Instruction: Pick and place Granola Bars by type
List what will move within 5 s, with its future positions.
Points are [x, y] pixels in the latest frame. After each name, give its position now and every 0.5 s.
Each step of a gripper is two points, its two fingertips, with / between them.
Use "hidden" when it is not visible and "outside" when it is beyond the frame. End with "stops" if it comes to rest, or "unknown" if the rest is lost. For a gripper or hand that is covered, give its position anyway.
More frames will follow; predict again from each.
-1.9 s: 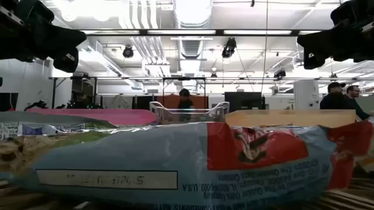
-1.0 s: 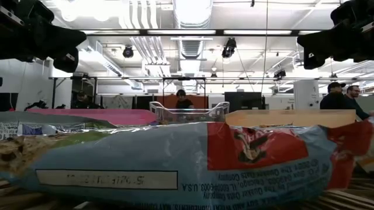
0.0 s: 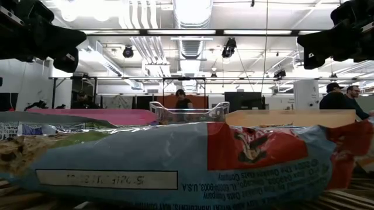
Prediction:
robot's left gripper: [84, 44]/[84, 44] [84, 44]/[84, 44] [84, 44]/[84, 44] [84, 15]/[84, 14] outside outside outside outside outside outside outside
robot's right gripper: [298, 41]/[298, 41] [298, 41]/[298, 41] [298, 41]/[298, 41] [304, 4]/[304, 4] outside outside outside outside outside outside outside

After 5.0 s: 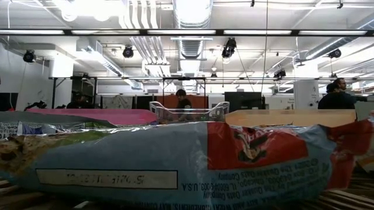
robot's right gripper: outside outside outside outside outside [223, 21]/[223, 21] [228, 31]/[228, 31] [221, 41]/[221, 41] [225, 53]/[225, 53] [229, 76]/[229, 76] [231, 119]/[231, 119]

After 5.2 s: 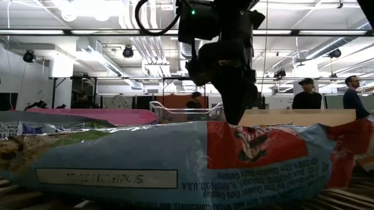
light blue Quaker granola bar: [182, 163] [182, 163] [182, 163] [182, 163] [182, 163] [182, 163] [182, 163] [182, 163] [178, 164] [168, 166] [168, 166]
robot's right gripper: [231, 129]/[231, 129] [229, 114]/[229, 114] [224, 108]/[228, 114] [220, 108]/[230, 116] [220, 114]/[230, 119] [225, 115]/[233, 120] [231, 112]/[237, 116] [232, 138]/[238, 137] [234, 142]/[237, 141] [235, 141]/[236, 141] [230, 109]/[231, 110]

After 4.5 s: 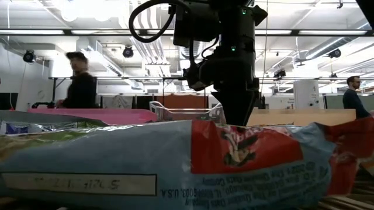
light blue Quaker granola bar: hidden hidden hidden [194, 63] [202, 64] [206, 66] [202, 72] [202, 82] [205, 90] [210, 97] [213, 103]
robot's right gripper: [235, 141]/[236, 141] [230, 109]/[231, 110] [205, 74]/[207, 77] [200, 61]/[202, 64] [206, 61]/[208, 63] [211, 67]/[213, 68] [202, 74]/[204, 75] [201, 83]/[204, 84] [204, 91]/[207, 92] [210, 100]/[213, 101] [210, 101]/[214, 102]

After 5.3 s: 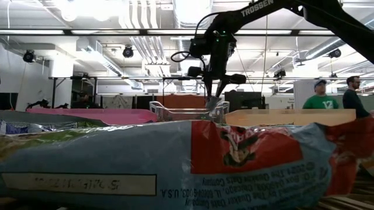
robot's right gripper: [209, 101]/[214, 102] [206, 100]/[214, 102] [204, 92]/[207, 92] [200, 61]/[200, 61] outside outside outside outside outside outside outside

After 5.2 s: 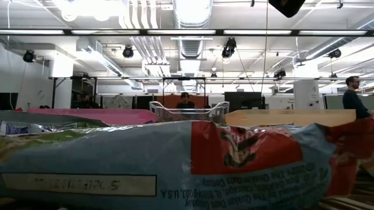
robot's left gripper: outside outside [81, 28]/[81, 28] [95, 27]/[95, 27] [74, 47]/[74, 47] [64, 79]/[61, 77] [65, 96]/[51, 90] [61, 116]/[44, 114] [71, 121]/[59, 118] [68, 137]/[57, 135] [63, 143]/[51, 142]

